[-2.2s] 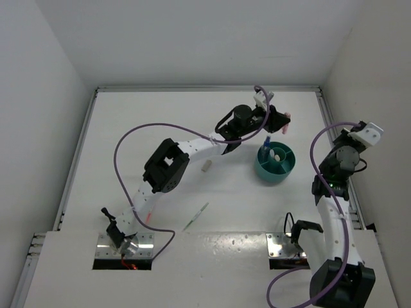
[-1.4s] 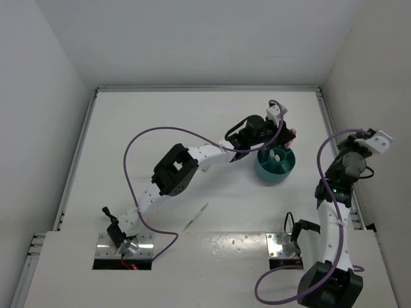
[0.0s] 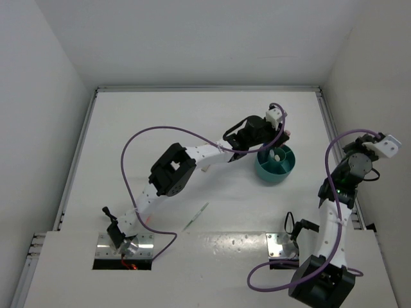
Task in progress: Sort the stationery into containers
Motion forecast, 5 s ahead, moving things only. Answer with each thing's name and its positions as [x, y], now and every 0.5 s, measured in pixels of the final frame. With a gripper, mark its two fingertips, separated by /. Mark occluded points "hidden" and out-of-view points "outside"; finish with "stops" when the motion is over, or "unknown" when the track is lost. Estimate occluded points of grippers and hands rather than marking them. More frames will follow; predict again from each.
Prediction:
pink highlighter: [284, 140] [283, 149] stops
thin pink pen: [152, 207] [152, 207] [152, 207] [152, 207] [152, 207] [152, 207] [152, 207] [155, 208] [173, 197] [212, 165] [250, 156]
robot's left gripper: [285, 135]/[289, 138] [284, 134]/[289, 139] [287, 129]/[292, 134] [221, 114]/[226, 115] [159, 173]/[175, 172] [151, 184]/[162, 181] [152, 195]/[165, 192] [154, 197]/[163, 195] [160, 193]/[161, 193] [222, 144]/[224, 144] [249, 143]/[250, 143]
robot's right gripper: [368, 134]/[368, 135] [369, 136]/[370, 136] [367, 135]/[370, 137] [302, 131]/[308, 127] [271, 135]/[271, 134] [268, 134]/[271, 130] [270, 134]/[273, 131] [270, 134]/[273, 130] [271, 135]/[274, 131] [292, 130]/[293, 130] [324, 125]/[325, 125]

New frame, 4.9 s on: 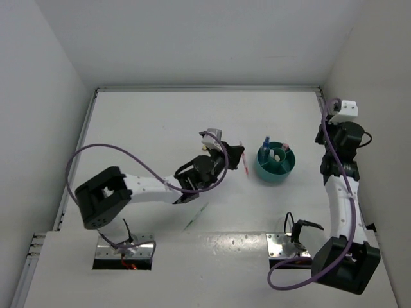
thin pink pen: [245, 158] [266, 151] [270, 153] [265, 166] stops
thin green pen: [195, 217] [195, 217] [195, 217] [195, 217] [195, 217] [195, 217] [195, 217] [196, 216] [212, 199] [250, 169] [274, 152]
robot's left gripper: [242, 146]/[244, 146] [266, 133]/[267, 133] [269, 141]/[270, 141] [262, 145]/[276, 150] [264, 132]/[265, 133] [193, 190]/[205, 194] [201, 197]/[212, 202] [205, 204]/[208, 206] [221, 174]/[221, 174] [250, 159]/[250, 159] [272, 136]/[272, 136]
robot's right gripper: [321, 124]/[322, 124] [328, 127]/[329, 127] [333, 127]/[333, 128] [334, 129]/[335, 129] [335, 129]/[336, 129] [329, 129]/[332, 129] stops

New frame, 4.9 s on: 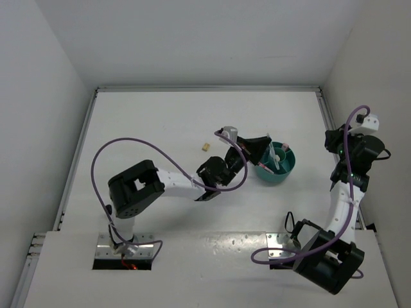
thin green pen: [273, 151] [276, 152] [271, 158] [265, 166] [264, 167] [264, 167] [264, 167] hidden hidden [264, 167] [264, 167]
robot's left gripper: [270, 138]/[270, 138] [275, 140]/[275, 140] [272, 144]/[272, 144] [264, 143]/[277, 149] [234, 104]/[248, 106] [155, 144]/[155, 144] [123, 143]/[145, 137] [124, 145]/[146, 139] [126, 145]/[147, 140] [134, 145]/[154, 142] [163, 154]/[170, 155]
robot's right gripper: [328, 131]/[331, 131] [329, 131]/[332, 132] [330, 132]/[333, 133] [331, 132]/[334, 133] [297, 126]/[298, 125] [213, 133]/[213, 132] [201, 134]/[214, 123] [203, 144]/[212, 133] [204, 151]/[211, 142] [214, 147]/[216, 145] [267, 122]/[273, 119]

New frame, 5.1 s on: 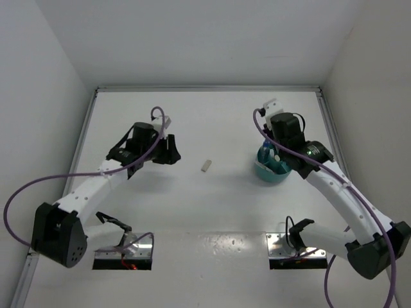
grey rectangular eraser: [206, 166] [206, 166] [206, 166] [206, 166] [206, 166] [206, 166] hidden [207, 165] [261, 151] [297, 153] [297, 163]
robot's left gripper: [171, 155]/[181, 157] [183, 159]/[194, 163] [183, 159]/[194, 163] [182, 161]/[195, 165] [188, 163]/[201, 168] [193, 160]/[204, 165] [202, 157]/[212, 164] [208, 163]/[211, 165] [259, 147]/[262, 150] [303, 151]/[305, 153] [300, 160]/[302, 162]
robot's right gripper: [280, 137]/[285, 134] [295, 153]/[300, 150] [291, 160]/[296, 158] [289, 162]/[294, 160] [285, 163]/[297, 158] [291, 156]/[292, 156] [291, 151]/[295, 150] [294, 149]/[297, 148] [317, 139]/[318, 139] [343, 135]/[344, 136] [346, 135]/[347, 135]

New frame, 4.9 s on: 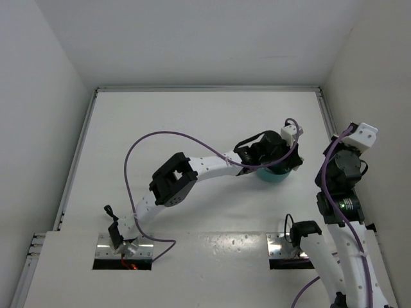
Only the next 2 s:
grey rectangular eraser: [298, 164] [295, 161] [288, 163] stops
robot's left gripper: [300, 160]/[302, 162] [296, 158]/[298, 160] [293, 153]/[296, 156] [291, 151]/[296, 156] [294, 151]/[295, 151]

